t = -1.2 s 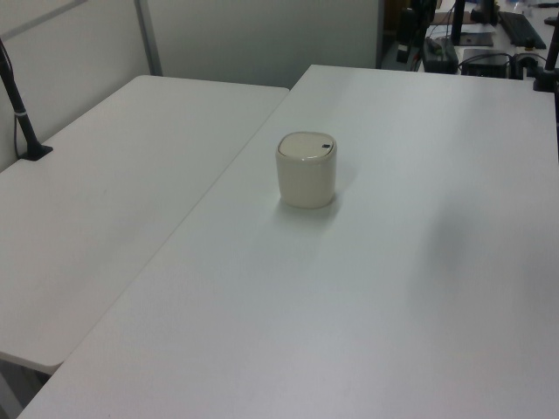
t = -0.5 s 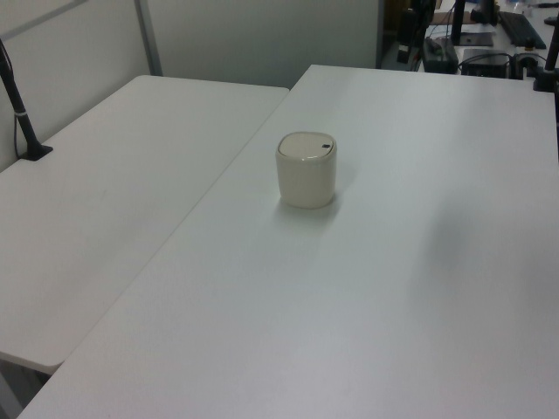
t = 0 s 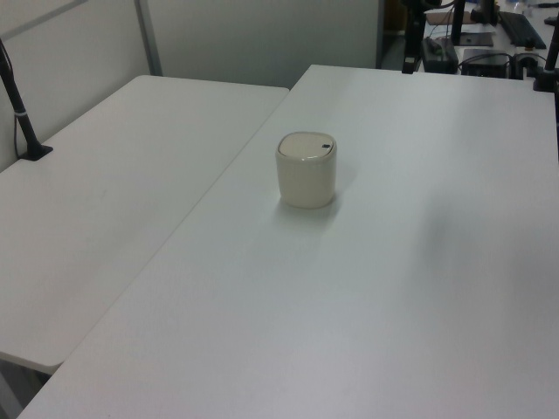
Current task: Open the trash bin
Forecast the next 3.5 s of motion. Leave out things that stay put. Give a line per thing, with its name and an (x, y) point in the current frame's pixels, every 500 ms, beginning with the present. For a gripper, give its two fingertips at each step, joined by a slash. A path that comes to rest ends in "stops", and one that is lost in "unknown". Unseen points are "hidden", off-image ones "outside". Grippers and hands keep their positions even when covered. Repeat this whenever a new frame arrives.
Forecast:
gripper: (409, 58)/(407, 73) (374, 86)/(374, 86) (338, 106)/(338, 106) (327, 132)/(327, 133) (324, 143)/(324, 143) (327, 136)/(327, 136) (367, 92)/(357, 99) (410, 59)/(392, 73)

